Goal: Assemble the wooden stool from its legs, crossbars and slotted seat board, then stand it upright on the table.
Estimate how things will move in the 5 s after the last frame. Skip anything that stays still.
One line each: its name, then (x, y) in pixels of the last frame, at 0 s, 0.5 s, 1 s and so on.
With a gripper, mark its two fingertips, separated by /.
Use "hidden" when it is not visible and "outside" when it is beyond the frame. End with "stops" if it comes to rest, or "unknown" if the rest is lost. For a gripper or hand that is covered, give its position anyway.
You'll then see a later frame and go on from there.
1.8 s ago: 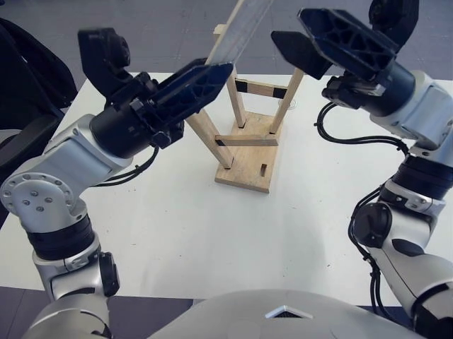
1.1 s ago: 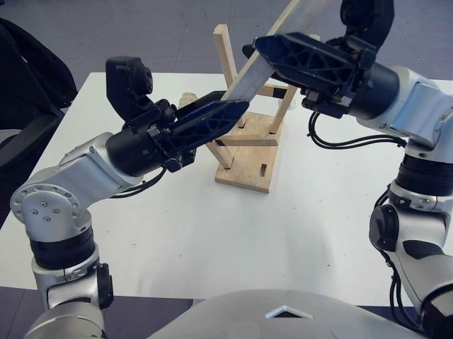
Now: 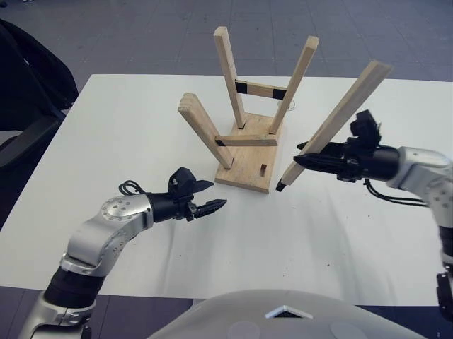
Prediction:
wooden stool frame: (249, 126) (249, 126) (248, 124) (254, 121) (254, 120) (254, 119) (257, 121) (260, 122) (263, 123) (265, 123) (267, 121)
wooden stool leg: (333, 126) (306, 122) (299, 132) (293, 136) (286, 137) (284, 136) (287, 137) (291, 138) (296, 139) (301, 140) (304, 137)
left gripper: (227, 201)/(214, 184) (232, 205)/(219, 187) (233, 206)/(220, 189) (235, 204)/(221, 188) (265, 107)/(242, 83) (270, 107)/(250, 93) (257, 120)/(244, 94) (230, 117)/(217, 96) (201, 110)/(185, 101) (217, 139)/(203, 130) (226, 158)/(213, 148)
right gripper: (293, 158)/(297, 146) (275, 148)/(279, 135) (270, 155)/(276, 139) (266, 159)/(271, 144) (261, 159)/(267, 144) (260, 158)/(266, 144) (263, 158)/(269, 145) (266, 160)/(274, 146) (270, 162)/(280, 148) (274, 163)/(285, 148) (276, 166)/(288, 146)

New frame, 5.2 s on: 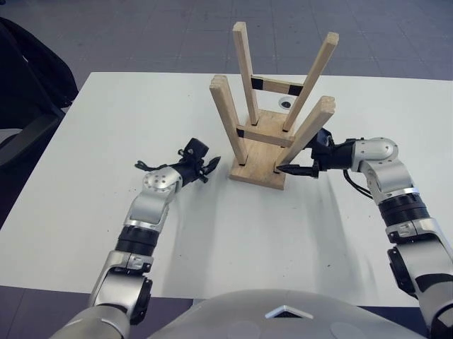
wooden stool frame: (268, 120) (268, 120) (267, 123) (270, 125) (277, 127) (280, 127) (281, 126) (281, 125) (281, 124) (284, 122) (284, 121)
wooden stool leg: (305, 135) (305, 136) (305, 142) (309, 145) (321, 142) (326, 141) (324, 141) (323, 141) stops
left gripper: (220, 157)/(206, 149) (231, 163)/(218, 155) (233, 167)/(221, 158) (236, 170)/(224, 161) (242, 174)/(230, 165) (244, 176)/(233, 167) (242, 176)/(231, 167) (240, 175)/(228, 167) (238, 174)/(226, 167) (236, 177)/(224, 169) (177, 132)/(166, 131)
right gripper: (276, 167)/(289, 145) (278, 166)/(291, 149) (278, 169)/(292, 153) (299, 149)/(315, 132) (352, 91)/(372, 74) (340, 55)/(358, 38) outside outside outside (308, 66)/(319, 57) outside

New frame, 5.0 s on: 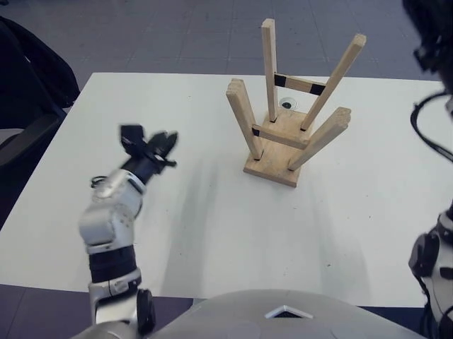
wooden stool frame: (284, 121) (282, 120) (279, 116) (275, 111) (272, 108) (282, 106) (277, 106) (275, 104) (275, 103) (264, 141) (257, 168)
wooden stool leg: (320, 139) (319, 138) (316, 131) (314, 124) (311, 120) (329, 113) (319, 114) (317, 112) (317, 110) (320, 120) (315, 127)
left gripper: (177, 132)/(166, 131) (265, 6)/(257, 4) outside outside (183, 109)/(177, 111) (186, 113)/(180, 114) (180, 124)/(174, 125) (179, 135)/(173, 136) (181, 138)/(176, 139) (166, 147)/(160, 147) (168, 165)/(162, 162)
right gripper: outside (321, 150)/(336, 146) (318, 150)/(332, 146) (314, 150)/(328, 147) (289, 150)/(304, 147) (298, 145)/(308, 140) (303, 140)/(310, 136) (294, 143)/(305, 140) (291, 137)/(302, 134) (294, 152)/(302, 145) (298, 174)/(303, 164)

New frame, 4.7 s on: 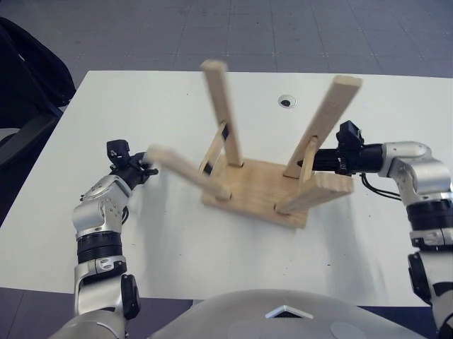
wooden stool frame: (258, 167) (256, 169) (255, 171) (253, 145) (254, 146) (255, 165) (257, 188) (259, 211) (264, 186) (271, 150) (272, 143)
wooden stool leg: (321, 127) (310, 127) (299, 126) (300, 107) (300, 107) (300, 127) (300, 152) (300, 177) (298, 168) (296, 152) (295, 148)
left gripper: (156, 153)/(149, 152) (176, 173)/(171, 169) (196, 193)/(192, 187) (192, 158)/(187, 152) (182, 154)/(179, 138) (183, 159)/(179, 141) (183, 161)/(177, 146) (183, 164)/(176, 151) (180, 149)/(173, 141) (175, 130)/(169, 128) (194, 151)/(187, 142)
right gripper: (297, 163)/(303, 154) (298, 180)/(303, 171) (299, 198)/(303, 187) (300, 176)/(305, 165) (317, 163)/(328, 141) (323, 165)/(336, 143) (327, 169)/(339, 150) (332, 174)/(343, 158) (328, 136)/(334, 138) (322, 89)/(322, 110) (320, 126)/(323, 126)

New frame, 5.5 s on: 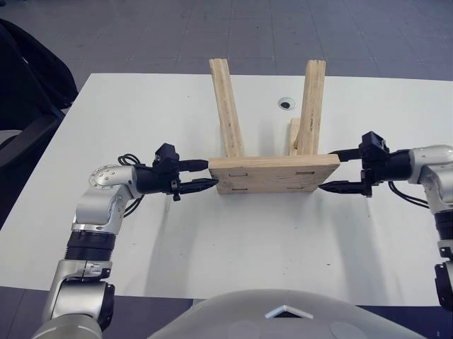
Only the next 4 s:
wooden stool frame: (272, 143) (279, 145) (257, 95) (241, 71) (230, 65) (218, 59) (213, 57) (214, 57) (216, 60)
wooden stool leg: (295, 148) (299, 152) (292, 125) (283, 104) (273, 87) (262, 69) (258, 62) (258, 62) (258, 66)
left gripper: (219, 182)/(210, 164) (222, 181)/(216, 169) (187, 78)/(188, 89) outside outside outside outside outside (210, 112)/(187, 109)
right gripper: (319, 186)/(328, 153) (314, 180)/(333, 160) (299, 76)/(313, 89) (294, 44)/(308, 65) (294, 61)/(311, 73) (295, 77)/(315, 81) (288, 97)/(309, 96) (286, 105)/(307, 105) (304, 115)/(330, 110)

